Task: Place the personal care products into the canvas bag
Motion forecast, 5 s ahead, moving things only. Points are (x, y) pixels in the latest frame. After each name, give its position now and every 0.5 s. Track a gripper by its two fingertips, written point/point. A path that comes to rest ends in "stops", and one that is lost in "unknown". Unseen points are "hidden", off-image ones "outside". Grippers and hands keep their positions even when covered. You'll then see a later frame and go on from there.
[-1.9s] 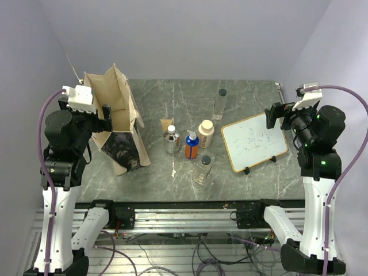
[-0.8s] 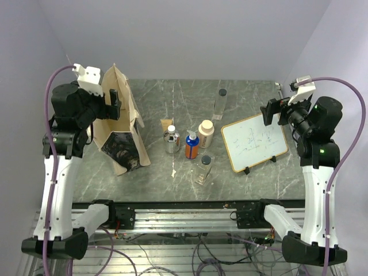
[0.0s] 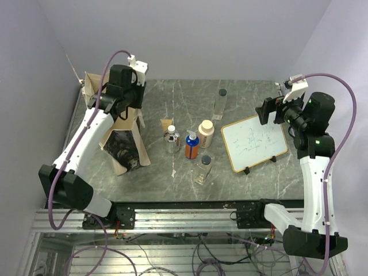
left gripper: (141, 101)/(137, 101) (142, 107)/(139, 106) (146, 114)/(143, 112) (147, 116)/(144, 114) (159, 102)/(149, 97) (170, 108)/(160, 99) (180, 129)/(177, 116) (193, 153)/(195, 139) (204, 166)/(207, 154) (206, 170)/(209, 159) (205, 171)/(208, 162)
right gripper: (262, 124)/(276, 123) (260, 126)/(273, 124) (258, 129)/(271, 126) (256, 131)/(270, 127) (257, 130)/(270, 125) (255, 131)/(268, 126) (253, 136)/(264, 129) (251, 139)/(261, 132) (253, 142)/(264, 136) (254, 144)/(265, 138) (255, 144)/(265, 139)

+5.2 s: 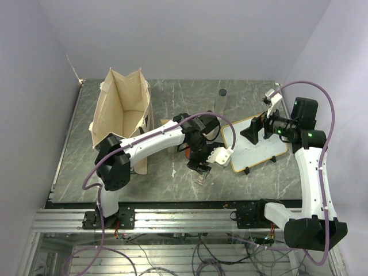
clear square bottle with dark cap: (203, 170) (196, 164) (183, 126) (143, 105) (119, 94) (122, 98) (129, 102) (131, 105) (137, 106) (139, 106) (140, 107)
left gripper: (204, 171)/(207, 163) (197, 163)/(199, 154) (177, 126)/(178, 115) (139, 101)/(135, 97) (117, 86)/(109, 87) (123, 89)/(114, 91) (132, 94)/(122, 95) (136, 99)/(126, 100) (142, 102)/(132, 102) (143, 104)/(134, 102) (145, 105)/(135, 103)
right gripper: (255, 144)/(265, 139) (250, 140)/(261, 134) (236, 132)/(246, 125) (193, 131)/(199, 117) (160, 132)/(163, 115) (145, 136)/(150, 123) (140, 139)/(143, 132) (139, 151)/(140, 144) (144, 154)/(143, 141) (152, 135)/(153, 121) (158, 117)/(162, 103)

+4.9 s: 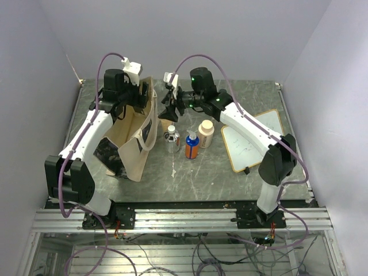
left gripper: (145, 105)/(135, 103) (145, 106)/(135, 104) (145, 108)/(136, 106) (145, 112)/(136, 109) (146, 115)/(137, 111) (147, 117)/(138, 113) (146, 117)/(137, 113) (148, 118)/(140, 113) (150, 118)/(142, 113) (150, 118)/(141, 112) (151, 114)/(140, 108)
right gripper: (159, 117)/(162, 102) (154, 115)/(158, 104) (152, 113)/(154, 108) (153, 113)/(154, 111) (154, 113)/(155, 111) (157, 113)/(158, 110) (157, 113)/(158, 110) (159, 113)/(160, 110) (163, 115)/(164, 113) (164, 115)/(165, 112) (164, 116)/(166, 109)

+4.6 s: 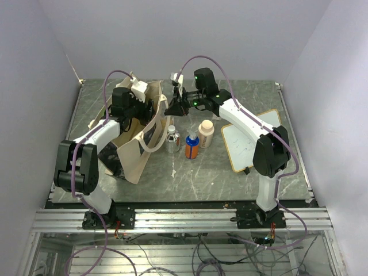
left gripper: (151, 117)/(140, 112) (151, 113)/(140, 107) (151, 102)/(139, 97) (150, 90)/(138, 87) (146, 79)/(133, 76) (154, 77)/(142, 74) (185, 100)/(174, 93) (193, 116)/(183, 108) (192, 122)/(182, 115) (185, 128)/(175, 121) (176, 132)/(170, 127)
right gripper: (164, 114)/(166, 112) (164, 116)/(167, 108) (168, 118)/(171, 106) (173, 120)/(176, 107) (183, 117)/(188, 104) (202, 113)/(209, 100) (225, 114)/(234, 102) (229, 116)/(239, 104) (228, 117)/(239, 105) stops

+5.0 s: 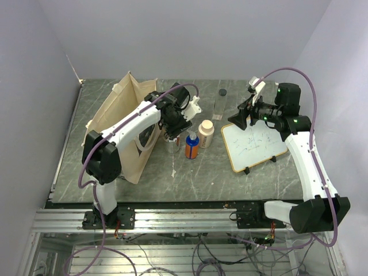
silver bottle with white cap: (172, 140) (170, 138) (168, 136) (166, 133) (155, 116) (135, 100) (128, 107) (131, 116) (134, 118) (137, 119) (137, 122)
left gripper: (175, 132)/(170, 128) (173, 130)/(168, 125) (171, 128)/(165, 123) (169, 126)/(163, 121) (155, 107)/(150, 102) (135, 89)/(128, 85) (129, 97)/(122, 95) (132, 108)/(126, 107) (136, 112)/(129, 110) (139, 113)/(133, 112) (139, 116)/(132, 115)

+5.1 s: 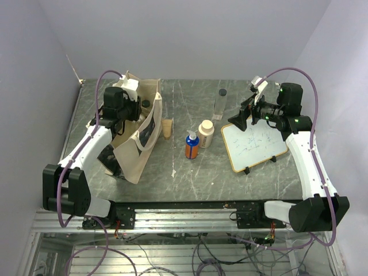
left gripper: (139, 117)/(132, 116) (139, 122)/(132, 121) (139, 124)/(132, 122) (140, 116)/(129, 114) (138, 94)/(126, 93) (133, 72)/(120, 71) (152, 78)/(140, 74) (174, 95)/(163, 89) (193, 117)/(183, 109) (200, 136)/(193, 126) (197, 137)/(191, 131)
right gripper: (228, 120)/(240, 105) (228, 121)/(240, 105) (228, 121)/(240, 105) (228, 121)/(240, 105) (228, 121)/(240, 105) (228, 121)/(240, 105) (228, 120)/(241, 105) (230, 118)/(243, 103) (232, 116)/(245, 102) stops

